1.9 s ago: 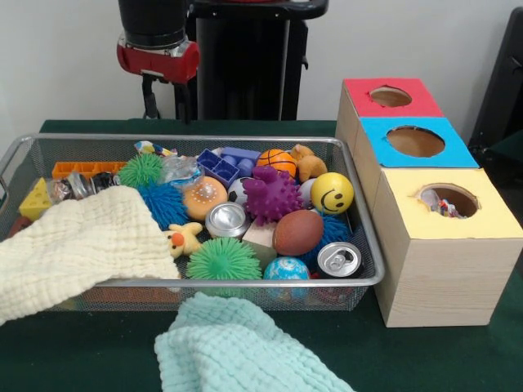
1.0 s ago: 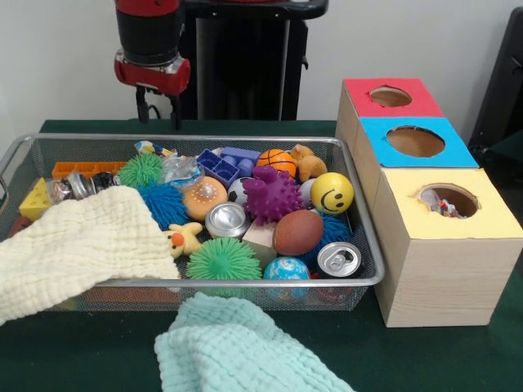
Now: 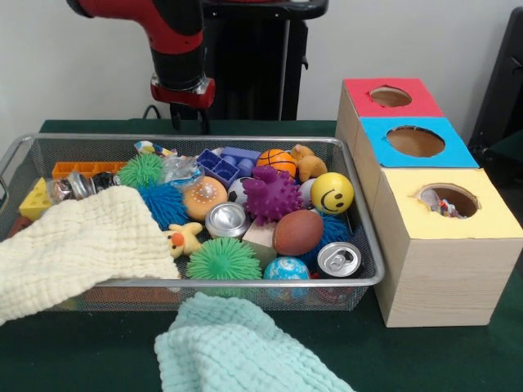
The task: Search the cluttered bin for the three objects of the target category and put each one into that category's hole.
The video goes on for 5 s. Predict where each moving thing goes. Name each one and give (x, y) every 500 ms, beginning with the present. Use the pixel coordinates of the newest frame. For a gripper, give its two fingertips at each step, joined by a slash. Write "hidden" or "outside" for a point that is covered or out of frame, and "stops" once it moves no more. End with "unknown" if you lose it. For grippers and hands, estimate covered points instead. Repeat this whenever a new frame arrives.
gripper: (205, 136)/(184, 132) (211, 137)/(190, 135) (205, 136)/(184, 133) (190, 134)/(169, 130) (187, 129)/(166, 125) (191, 133)/(170, 129) (186, 146)/(164, 142) (178, 150)/(156, 146) (173, 154)/(150, 149) (167, 147)/(144, 143) (161, 136)/(137, 130)

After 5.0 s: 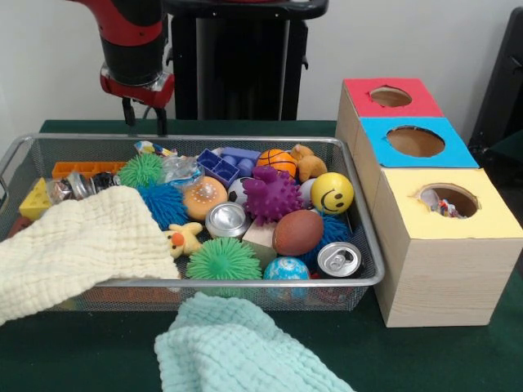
gripper: (160, 135)/(137, 129) (159, 132)/(135, 127) (163, 133)/(139, 127) (167, 140)/(142, 134) (163, 146)/(137, 140) (157, 152)/(132, 145) (172, 163)/(148, 158) (179, 185)/(155, 181) (175, 186)/(151, 182) (175, 185)/(152, 181) (165, 184)/(165, 184)

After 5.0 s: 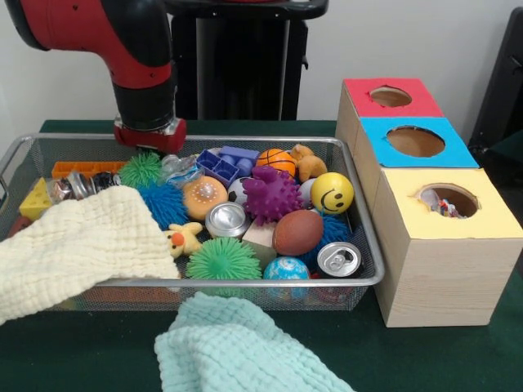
green spiky ball: (144, 174) (146, 172) (154, 168) (165, 151) (171, 137) (174, 135) (179, 139) (186, 143) (197, 141) (198, 138) (225, 122)
crumpled multicolored wrapper: hidden hidden (195, 158) (212, 137) (221, 119) (224, 117) (228, 120) (235, 123) (247, 118) (250, 116) (278, 101)
crumpled clear and blue plastic: (181, 170) (182, 170) (184, 169) (191, 181) (193, 185) stops
blue-violet toy brick: (217, 168) (217, 168) (219, 167) (220, 167) (210, 168) stops
gripper: (165, 184)/(165, 184) (168, 181)/(168, 181) (175, 168)/(175, 168) (182, 139)/(182, 139) (186, 119)/(186, 119) (187, 117)/(187, 117) (193, 123)/(193, 123) (196, 127)/(196, 127) (208, 122)/(208, 122) (208, 120)/(208, 120) (227, 107)/(227, 107)

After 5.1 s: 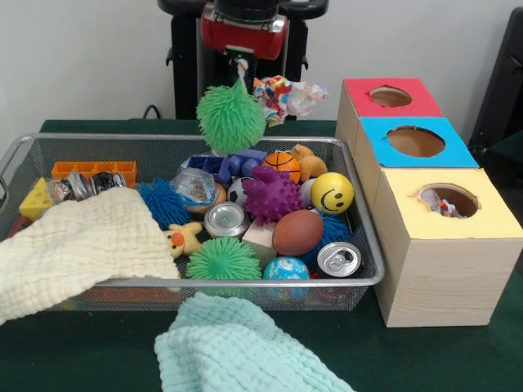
green spiky ball: (231, 118) (269, 108) (250, 114) (247, 122) (266, 120) (295, 113) (310, 119) (310, 131) (314, 124) (317, 114) (320, 100)
crumpled multicolored wrapper: (284, 98) (319, 86) (302, 94) (298, 103) (316, 102) (342, 97) (353, 100) (353, 104) (356, 101) (364, 94) (373, 82)
gripper: (234, 103)/(234, 103) (272, 88)/(272, 88) (258, 94)/(258, 94) (253, 106)/(253, 106) (269, 102)/(269, 102) (305, 91)/(305, 91) (323, 96)/(323, 96) (321, 112)/(321, 112) (324, 109)/(324, 109) (325, 94)/(325, 94) (328, 81)/(328, 81)

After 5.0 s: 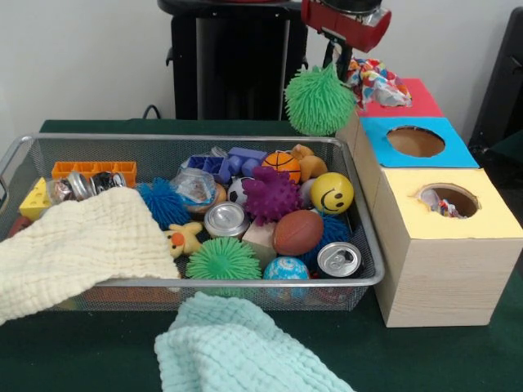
green spiky ball: (320, 100) (325, 87) (332, 93) (326, 126) (325, 152) (332, 164) (335, 164) (337, 166) (337, 174) (337, 184) (334, 192)
crumpled multicolored wrapper: (373, 82) (382, 69) (391, 75) (384, 108) (384, 130) (390, 142) (396, 142) (399, 144) (397, 149) (397, 156) (397, 163)
gripper: (328, 79)/(328, 79) (335, 63)/(335, 63) (339, 73)/(339, 73) (334, 102)/(334, 102) (333, 131)/(333, 131) (339, 140)/(339, 140) (345, 137)/(345, 137) (346, 141)/(346, 141) (345, 149)/(345, 149) (345, 158)/(345, 158) (345, 167)/(345, 167)

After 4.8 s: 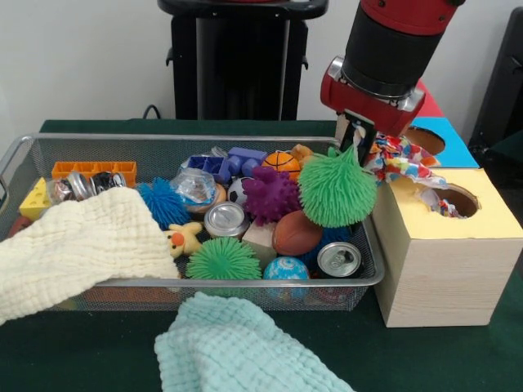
green spiky ball: (337, 189) (330, 195) (338, 235) (318, 249) (308, 253) stops
crumpled multicolored wrapper: (399, 161) (395, 167) (379, 180) (337, 192) (331, 194) (331, 193) (330, 195) (333, 195) (349, 178) (356, 163) (357, 159)
gripper: (346, 164)/(346, 164) (338, 169)/(338, 169) (350, 175)/(323, 162) (353, 176)/(321, 161) (355, 178)/(323, 163) (357, 193)/(324, 179) (350, 201)/(319, 188) (347, 193)/(319, 181) (360, 177)/(333, 167) (352, 170)/(352, 170) (352, 171)/(352, 171)

